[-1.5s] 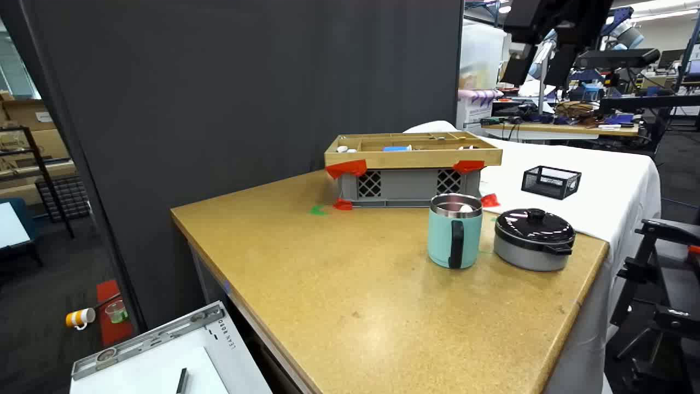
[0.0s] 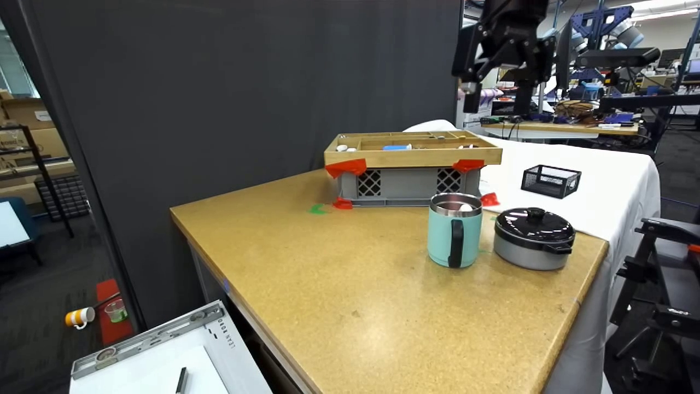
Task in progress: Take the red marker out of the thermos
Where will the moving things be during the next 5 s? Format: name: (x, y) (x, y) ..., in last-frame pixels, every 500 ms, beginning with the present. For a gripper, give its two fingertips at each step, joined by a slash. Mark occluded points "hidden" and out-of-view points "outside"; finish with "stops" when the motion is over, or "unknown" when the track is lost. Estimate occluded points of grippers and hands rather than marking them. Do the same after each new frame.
red and white marker: (455, 230) (455, 230) (455, 230) (455, 230) (455, 230) (455, 230) (455, 230) (455, 230) (454, 231) (454, 229) (448, 196)
gripper: (516, 115)/(472, 114) (485, 143)/(434, 142) (475, 146)/(424, 145) (484, 149)/(434, 150) (493, 154)/(450, 155) (482, 169)/(447, 172) (471, 191)/(456, 193) (474, 210)/(455, 213) (475, 214)/(454, 219) (470, 221)/(461, 223) (461, 180)/(452, 181)

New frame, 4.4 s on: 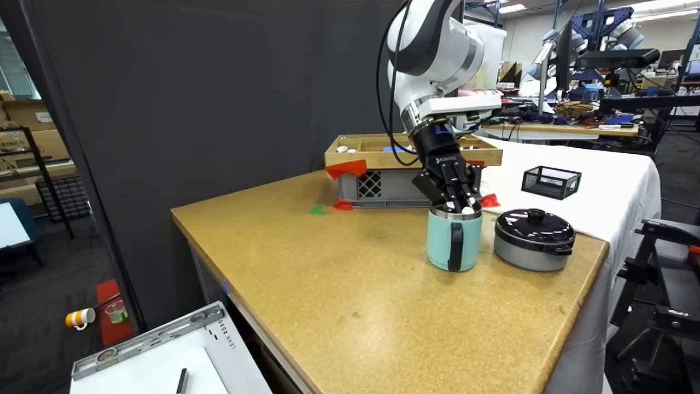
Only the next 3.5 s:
red and white marker: (456, 233) (448, 208) (446, 149) (411, 169) (405, 221) (402, 260) (404, 268) (404, 268)
gripper: (471, 221)/(462, 223) (462, 195)/(453, 197) (461, 139)/(450, 140) (421, 167)/(411, 168) (418, 250)/(408, 253) (417, 261)/(406, 265) (424, 237)/(390, 246) (415, 159)/(368, 159)

